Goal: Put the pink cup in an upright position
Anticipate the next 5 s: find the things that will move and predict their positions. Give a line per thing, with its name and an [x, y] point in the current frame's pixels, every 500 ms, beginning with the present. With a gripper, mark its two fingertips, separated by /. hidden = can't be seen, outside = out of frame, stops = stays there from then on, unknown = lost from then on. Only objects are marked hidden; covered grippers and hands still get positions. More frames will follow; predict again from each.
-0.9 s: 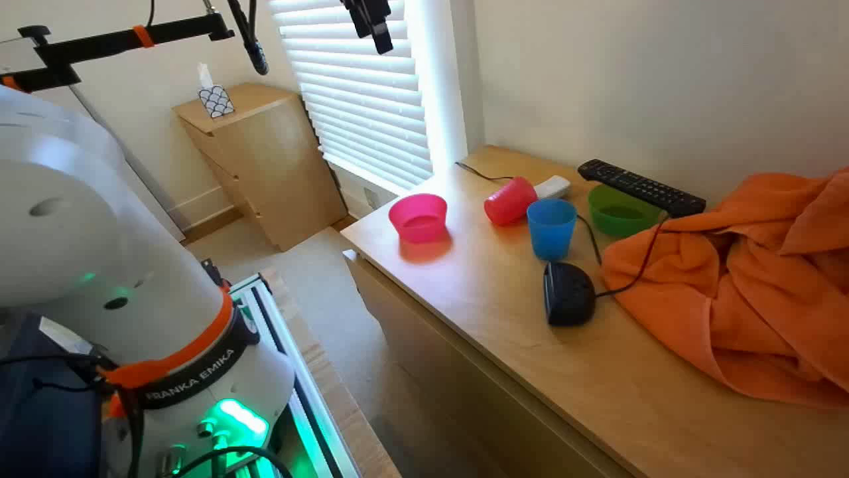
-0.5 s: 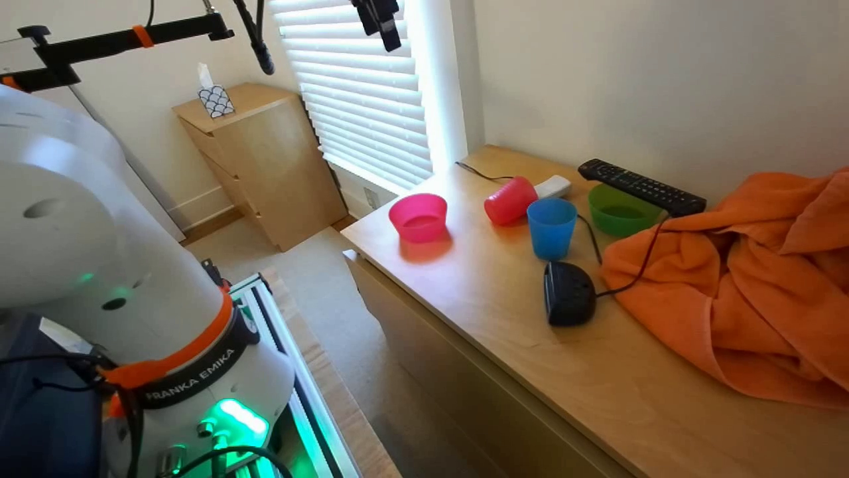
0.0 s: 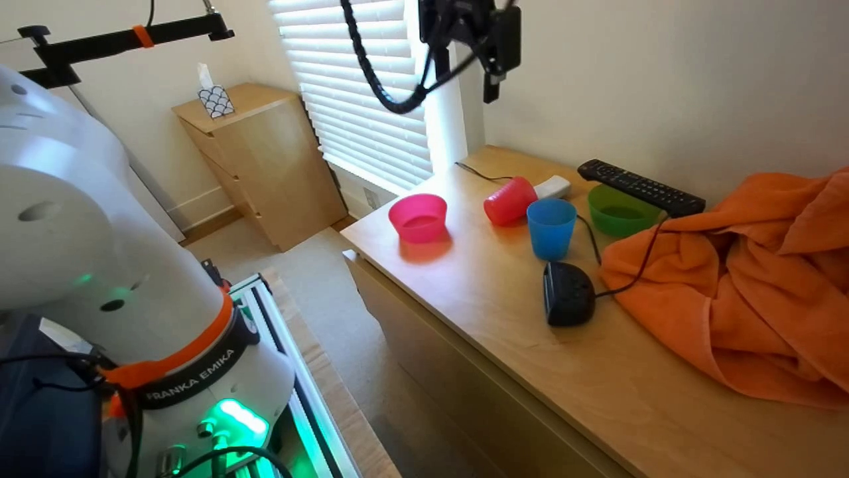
pink cup: [511, 200] [511, 200] [511, 200] [511, 200] [511, 200] [511, 200] [509, 201] [500, 210] [495, 198] [492, 183] [488, 171]
blue cup: [552, 228] [552, 228] [552, 228] [551, 228] [547, 229] [542, 229] [535, 231] stops
gripper: [489, 100]/[444, 82] [522, 125]/[473, 106] [536, 149]/[485, 133] [525, 175]/[481, 157] [541, 168]/[497, 158] [544, 181]/[504, 170] [521, 186]/[490, 168] [507, 198]/[496, 190] [488, 187]/[485, 185] [485, 168]/[484, 166] [456, 161]/[453, 160]

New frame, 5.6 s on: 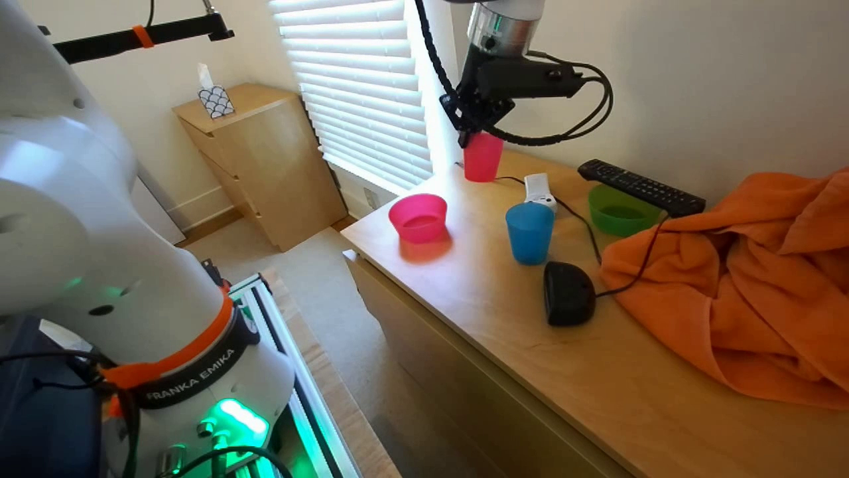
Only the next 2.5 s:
pink cup: [483, 155] [491, 152] [499, 150] [499, 164] [493, 185] [495, 191]
gripper: [465, 147]/[462, 147] [483, 144]/[480, 145] [479, 146]/[477, 147] [484, 158]/[481, 160] [476, 178]/[473, 180] [489, 167]/[464, 176]

